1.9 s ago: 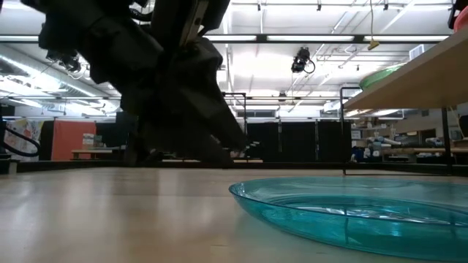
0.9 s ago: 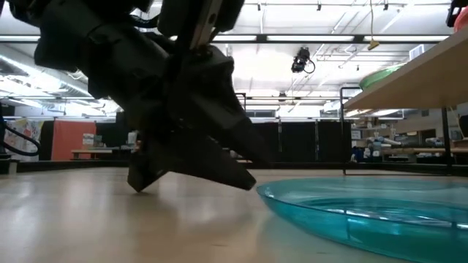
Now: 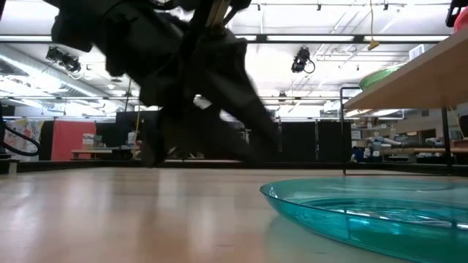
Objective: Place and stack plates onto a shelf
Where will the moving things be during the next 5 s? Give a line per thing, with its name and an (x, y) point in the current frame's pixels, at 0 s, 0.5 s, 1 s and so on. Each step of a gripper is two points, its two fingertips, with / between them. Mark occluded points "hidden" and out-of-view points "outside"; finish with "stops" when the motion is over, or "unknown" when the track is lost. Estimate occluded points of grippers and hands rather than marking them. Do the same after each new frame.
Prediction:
translucent teal plate: (395, 218) (395, 218) (395, 218) (405, 217) (395, 219) (375, 179) (305, 101) (278, 56) (276, 50) (278, 47) (280, 44)
robot's left gripper: (262, 164)/(279, 143) (277, 154)/(293, 135) (276, 177)/(292, 160) (290, 198)/(308, 188) (299, 193)/(301, 192) (292, 155)/(292, 154) (256, 93)/(257, 93) (241, 45)/(241, 45) (241, 43)/(241, 43) (242, 42)/(242, 41) (245, 38)/(245, 37)
robot's right gripper: outside outside outside outside outside outside (442, 2)/(435, 26) (367, 1)/(370, 20) (325, 7)/(330, 23) (310, 27)/(317, 38) (306, 29)/(311, 39)

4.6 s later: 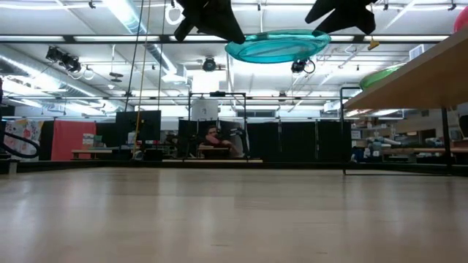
translucent teal plate: (278, 47) (280, 44) (282, 41) (282, 40) (284, 38) (302, 33) (341, 33) (366, 41) (392, 49) (406, 56) (407, 56)
robot's left gripper: (242, 41)/(242, 41) (245, 38)/(245, 37) (245, 38)/(245, 37) (245, 38)/(245, 37) (245, 38)/(249, 34) (244, 37)/(252, 30) stops
robot's right gripper: (308, 24)/(315, 36) (305, 30)/(310, 40) (305, 30)/(308, 35) (307, 33)/(307, 33) (307, 33)/(307, 33) (320, 28)/(320, 28) (358, 27)/(358, 28) (410, 31)/(410, 31) (418, 39)/(418, 39) (423, 55)/(423, 56) (424, 55)/(424, 56)

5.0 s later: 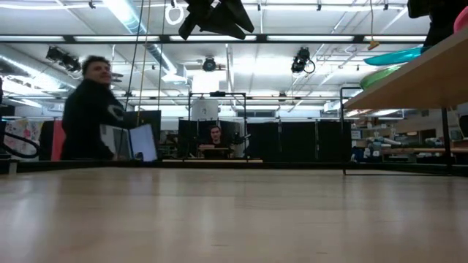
robot's left gripper: (244, 37)/(252, 30) (244, 37)/(252, 30) (247, 36)/(254, 29) (258, 15)/(261, 12) outside outside (117, 13)/(117, 12) (109, 43)/(109, 42) (107, 53)/(107, 53) (112, 31)/(112, 31) (127, 40)/(127, 40)
robot's right gripper: (424, 55)/(424, 56) (420, 53)/(421, 60) (415, 48)/(416, 56) outside/(369, 7) outside outside (389, 10)/(389, 10) (390, 16)/(390, 16) (386, 22)/(385, 23) (379, 29)/(378, 30) (372, 22)/(372, 23)

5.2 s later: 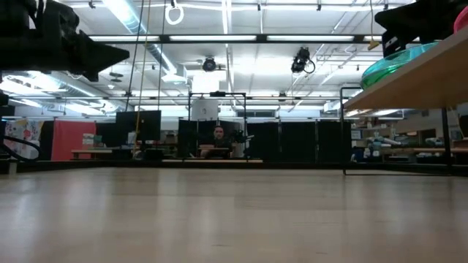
translucent teal plate: (406, 62) (406, 62) (406, 62) (405, 66) (403, 72) stops
robot's right gripper: (374, 20)/(373, 21) (374, 36)/(373, 36) (373, 47)/(372, 47) (370, 55)/(369, 55) (366, 58)/(366, 59) stops

